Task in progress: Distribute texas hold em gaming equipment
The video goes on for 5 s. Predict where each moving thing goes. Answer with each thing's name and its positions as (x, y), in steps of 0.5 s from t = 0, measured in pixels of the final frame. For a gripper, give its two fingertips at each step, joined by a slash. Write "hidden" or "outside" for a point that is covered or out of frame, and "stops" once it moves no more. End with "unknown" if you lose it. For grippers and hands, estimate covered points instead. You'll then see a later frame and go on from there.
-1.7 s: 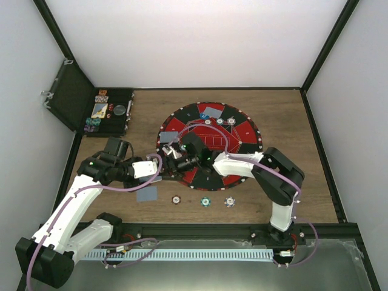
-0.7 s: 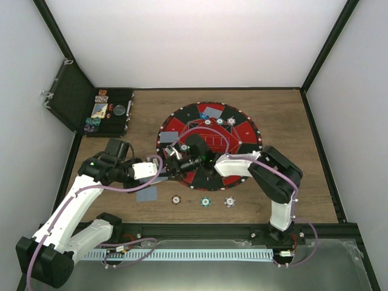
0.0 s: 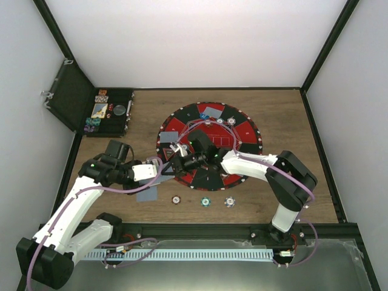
blue-backed playing card: (164, 173) (166, 156) (169, 140) stops
right gripper: (162, 172)/(164, 174) (165, 155)/(166, 157) (167, 139)/(169, 141) (170, 134)/(173, 137) (174, 134)/(176, 139) (170, 145)/(172, 151) (159, 164)/(161, 173) (158, 166)/(161, 174) (155, 167)/(158, 176) (152, 168)/(155, 178) (157, 171)/(159, 176)

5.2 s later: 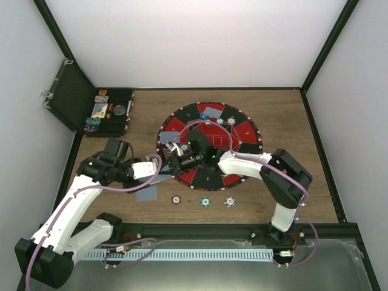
blue-backed playing card: (161, 173) (171, 166) (186, 150) (204, 122) (214, 110) stops
blue-backed playing card: (155, 175) (159, 172) (152, 194) (150, 203) stops
blue-backed playing card: hidden hidden (152, 175) (152, 175) (152, 176) (152, 176) (152, 175) (152, 175) (153, 175) (155, 174) (174, 168)
right gripper: (160, 172)/(161, 173) (167, 163)/(168, 165) (183, 148)/(184, 150) (204, 119)/(205, 121) (216, 105)/(219, 108) (210, 115)/(214, 121) (182, 145)/(185, 151) (170, 158)/(172, 165) (163, 165)/(165, 172) (159, 170)/(162, 178) (177, 164)/(179, 170)

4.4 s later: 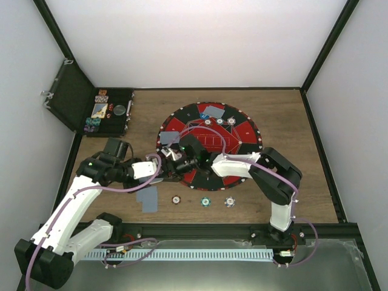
blue-backed playing card: (153, 175) (171, 169) (189, 162) (211, 161) (236, 168) (241, 172) stops
right gripper: (157, 170)/(159, 179) (175, 165)/(177, 171) (192, 159)/(194, 163) (213, 158)/(214, 160) (239, 163)/(241, 164) (248, 151)/(250, 159) (188, 159)/(190, 165) (161, 167)/(164, 176) (155, 170)/(158, 180) (155, 171)/(157, 179) (159, 173)/(160, 175)

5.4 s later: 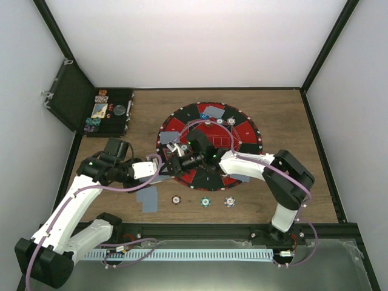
eight of spades card: (159, 174) (166, 171) (187, 164) (202, 159) stops
clubs playing card: (161, 173) (167, 170) (179, 154) hidden hidden hidden (190, 144) (191, 140) (192, 137) stops
right gripper: (159, 172)/(161, 174) (167, 169)/(168, 170) (180, 152)/(181, 154) (194, 144)/(196, 146) (200, 136)/(203, 137) (204, 133)/(207, 136) (195, 153)/(200, 158) (192, 155)/(198, 161) (195, 144)/(201, 151) (198, 143)/(203, 149) (200, 150)/(203, 152)

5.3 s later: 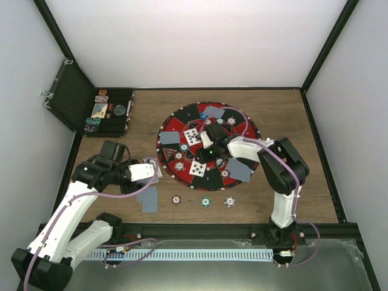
eight of spades card: (198, 167) (193, 189) (191, 200) (186, 200) (178, 199) stops
red ace card: (150, 174) (150, 174) (150, 174) (150, 174) (150, 174) (150, 174) (150, 174) (150, 174) (155, 173) (160, 170) (170, 155)
black and red poker chip: (176, 199) (176, 199) (176, 199) (172, 200) (166, 200) stops
right gripper: (198, 160)/(200, 162) (187, 179)/(191, 182) (187, 190)/(190, 193) (186, 194)/(189, 197) (178, 197)/(181, 200) (170, 179)/(174, 183) (157, 171)/(160, 178) (152, 170)/(155, 179) (155, 170)/(157, 176) (161, 169)/(163, 170) (172, 153)/(174, 155)

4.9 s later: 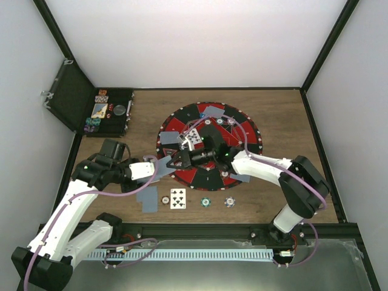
red ace card: (164, 167) (187, 122) hidden hidden hidden hidden hidden hidden (200, 142) stops
right gripper: (166, 164)/(167, 166) (190, 122)/(192, 124) (202, 132)/(204, 134) (208, 140)/(211, 142) (187, 150)/(193, 156) (176, 157)/(181, 163) (166, 163)/(169, 170) (156, 169)/(159, 176) (152, 173)/(155, 183) (151, 172)/(154, 182) (155, 173)/(158, 179)

